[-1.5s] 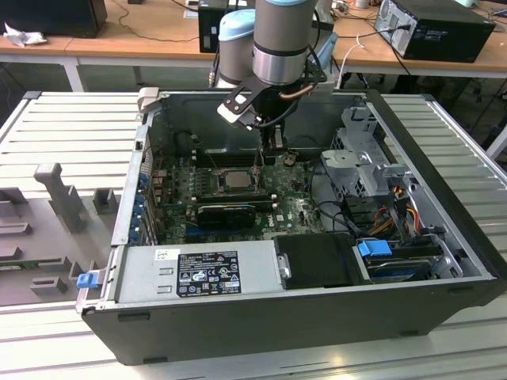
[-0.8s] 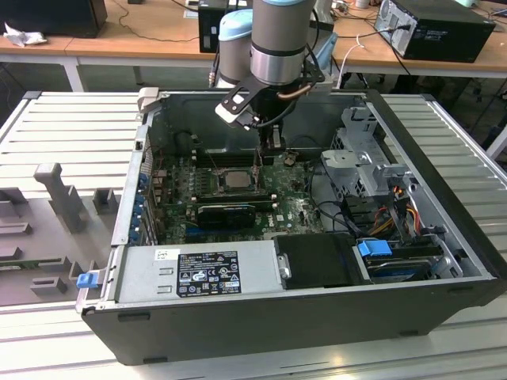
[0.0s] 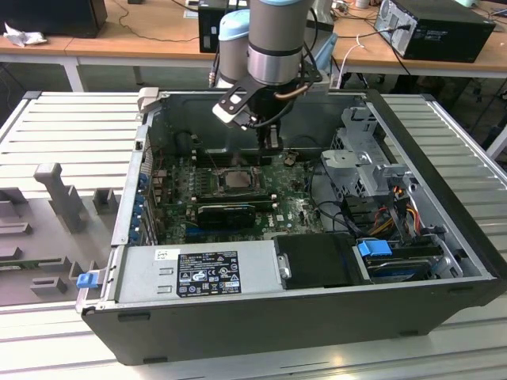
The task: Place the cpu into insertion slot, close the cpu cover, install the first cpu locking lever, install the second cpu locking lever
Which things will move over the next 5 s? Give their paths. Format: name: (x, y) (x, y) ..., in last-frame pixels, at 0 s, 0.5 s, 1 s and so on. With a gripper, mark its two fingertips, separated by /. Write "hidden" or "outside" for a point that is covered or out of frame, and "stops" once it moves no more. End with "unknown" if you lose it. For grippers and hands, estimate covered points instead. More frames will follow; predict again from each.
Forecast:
metal CPU socket cover: (244, 169) (242, 172) (241, 175) (239, 178) stops
gripper: (264, 164)/(264, 164) (261, 165)/(261, 164) (253, 168)/(253, 168) (244, 170)/(244, 169) (239, 170)/(239, 170) (238, 170)/(238, 170) (238, 169)/(238, 169) (238, 168)/(238, 168) (238, 167)/(238, 167) stops

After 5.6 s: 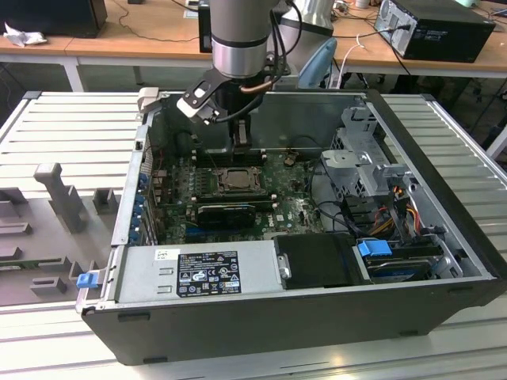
gripper: (238, 161)/(238, 161) (238, 159)/(238, 159) (239, 157)/(239, 157) (239, 155)/(239, 154) (239, 149)/(239, 149) stops

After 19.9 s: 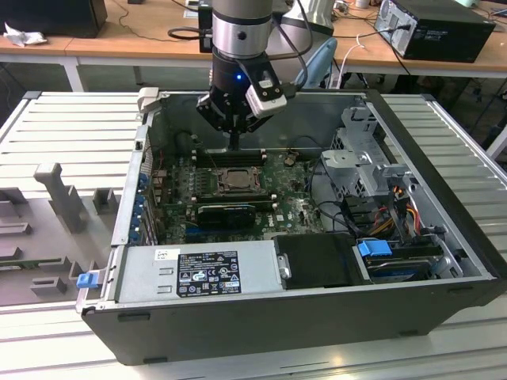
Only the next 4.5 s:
gripper: (234, 149)/(234, 149) (234, 149)/(234, 149) (234, 149)/(233, 149) (234, 149)/(233, 149) (233, 149)/(233, 149) (225, 149)/(225, 149) (221, 151)/(221, 151) (221, 156)/(221, 156) (216, 158)/(216, 158) (206, 158)/(206, 158)

